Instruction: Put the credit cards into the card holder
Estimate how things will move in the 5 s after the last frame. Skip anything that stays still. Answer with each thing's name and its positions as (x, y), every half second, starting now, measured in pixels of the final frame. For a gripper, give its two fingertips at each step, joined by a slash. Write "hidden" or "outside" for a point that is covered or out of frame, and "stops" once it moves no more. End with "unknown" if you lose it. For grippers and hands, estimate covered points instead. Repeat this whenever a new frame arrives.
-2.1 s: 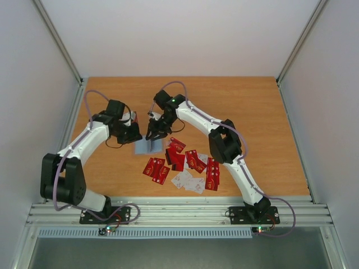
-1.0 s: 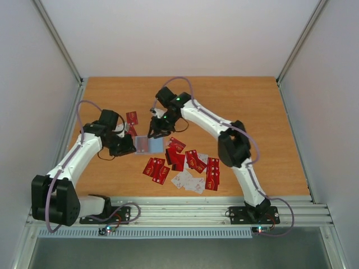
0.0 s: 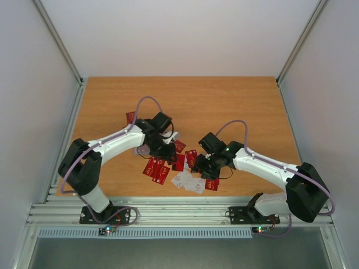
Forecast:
robot's left gripper: (171, 160)/(176, 161) (175, 167)/(184, 171) (176, 167)/(186, 171) (177, 167)/(187, 170) (171, 174)/(181, 177) (177, 186)/(186, 189) (169, 184)/(176, 187) (176, 186)/(178, 187) (177, 184)/(178, 184) (180, 184)/(180, 184) (181, 185)/(182, 185)
robot's right gripper: (192, 171)/(202, 176) (209, 173)/(220, 178) (216, 176)/(228, 181) (217, 177)/(229, 181) (211, 179)/(223, 183) (199, 188)/(210, 191) (192, 184)/(203, 188) (189, 173)/(198, 179) (187, 171)/(196, 177) (187, 170)/(195, 176) (186, 170)/(194, 174)

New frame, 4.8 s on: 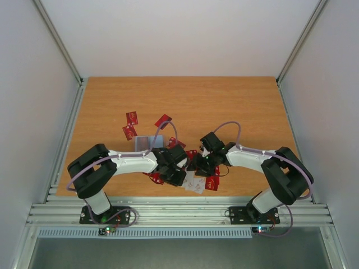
white patterned credit card: (187, 177) (186, 176) (186, 175) (186, 174) (189, 171) (185, 143) (177, 108) (173, 96) (171, 93) (154, 103) (137, 126)
robot's left gripper: (181, 185)/(181, 185) (181, 185)/(181, 185) (181, 186)/(181, 186) (181, 185)/(181, 185) (171, 178)/(175, 180) (150, 143)/(162, 145) (155, 108)/(161, 104) (164, 94)/(166, 92) (166, 91)/(166, 91) (150, 96)/(150, 95) (133, 131)/(133, 131)
robot's right gripper: (187, 170)/(196, 174) (184, 169)/(189, 172) (182, 170)/(185, 171) (184, 177)/(185, 178) (190, 174)/(190, 174) (187, 145)/(187, 145) (179, 104)/(179, 104) (174, 94)/(174, 95) (173, 92)/(173, 92) (173, 93)/(177, 99) (170, 123)/(178, 126)

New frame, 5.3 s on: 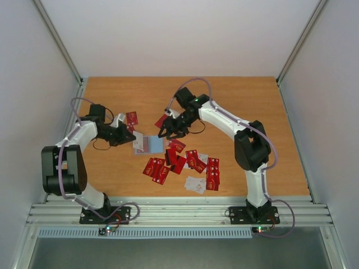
white patterned credit card: (138, 141) (141, 145) (145, 145) (146, 145) (147, 145) (148, 144) (150, 142) (151, 142) (153, 140) stops
robot's left gripper: (135, 138)/(135, 138) (139, 142)/(139, 142) (142, 142)/(143, 142) (144, 142)/(144, 142) (145, 142)/(145, 142) (146, 141)/(146, 141) (148, 140)/(148, 139) (149, 139)/(149, 139) (151, 138)/(151, 138) stops
robot's right gripper: (160, 136)/(167, 138) (157, 141)/(164, 142) (155, 141)/(162, 143) (159, 145)/(166, 146) (163, 147)/(168, 148) (164, 146)/(167, 147) (165, 146)/(168, 147) (165, 146)/(168, 146) (165, 145)/(168, 146) (164, 145)/(168, 146) (163, 143)/(168, 144)

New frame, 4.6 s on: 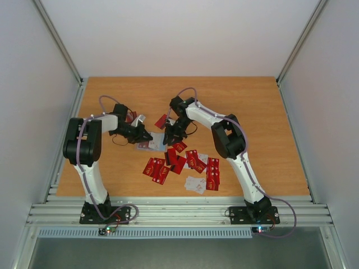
robot's left gripper: (152, 139)/(152, 139) (152, 139)/(152, 139) (152, 139)/(152, 139) (154, 139)/(154, 139) (151, 141)/(155, 138) (147, 142)/(154, 139) (151, 142)/(158, 139) (150, 142)/(158, 140) (135, 134)/(148, 131) (108, 139)/(126, 132) (121, 139)/(133, 132)
robot's right gripper: (164, 144)/(168, 145) (164, 143)/(168, 144) (166, 143)/(167, 144) (166, 144)/(167, 144) (165, 141)/(165, 142) (164, 140)/(164, 140) (164, 140)/(165, 140) (164, 139)/(164, 139) (163, 139)/(166, 140) (159, 130)/(164, 131) (158, 132)/(161, 133)

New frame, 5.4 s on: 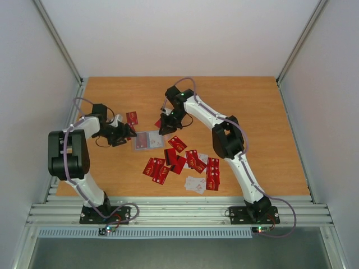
pink card holder with clear sleeves: (148, 140) (148, 140) (149, 140) (150, 138) (152, 138) (152, 138) (150, 138) (141, 140) (140, 142) stops
white patterned credit card: (155, 139) (155, 139) (156, 139) (156, 138) (156, 138) (156, 138) (155, 139) (144, 140) (141, 142) (142, 143) hidden
robot's left gripper: (126, 141)/(136, 135) (130, 141)/(139, 136) (133, 140)/(141, 134) (138, 133)/(147, 128) (142, 134)/(149, 129) (143, 134)/(147, 132) (141, 135)/(142, 135) (131, 134)/(133, 134) (132, 136)/(134, 136) (134, 137)/(141, 139) (141, 137)/(151, 138)
robot's right gripper: (160, 134)/(162, 135) (162, 140)/(163, 140) (163, 141)/(163, 141) (163, 141)/(163, 141) (162, 142)/(163, 142) (162, 140)/(163, 140) (163, 136)/(164, 136) (165, 134)/(166, 135) (168, 135)/(169, 135) (173, 135)/(174, 135) (174, 135)/(176, 135)

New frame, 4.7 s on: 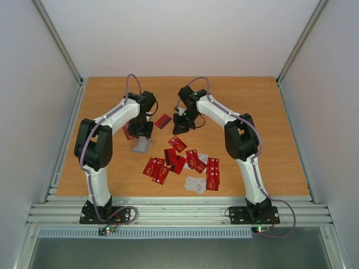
pink card holder with clear sleeves: (141, 143) (141, 142) (141, 142) (141, 142) (142, 142) (142, 142) (142, 142) (142, 143) (150, 143) (152, 142) (153, 142)
robot's left gripper: (138, 138)/(148, 139) (140, 142)/(145, 140) (146, 138)/(147, 137) (143, 138)/(145, 137) (137, 136)/(145, 134) (127, 132)/(136, 129) (133, 141)/(140, 139) (134, 146)/(140, 144) (142, 147)/(147, 144) (144, 146)/(149, 144) (145, 146)/(150, 143)
robot's right gripper: (174, 134)/(175, 134) (174, 135)/(176, 135) (173, 135)/(174, 135) (166, 135)/(167, 136) (166, 135)/(167, 136) (166, 137)/(168, 137) (162, 136)/(164, 136) (160, 141)/(161, 142) (160, 141)/(162, 141) (159, 140)/(161, 141) (158, 140)/(159, 140)

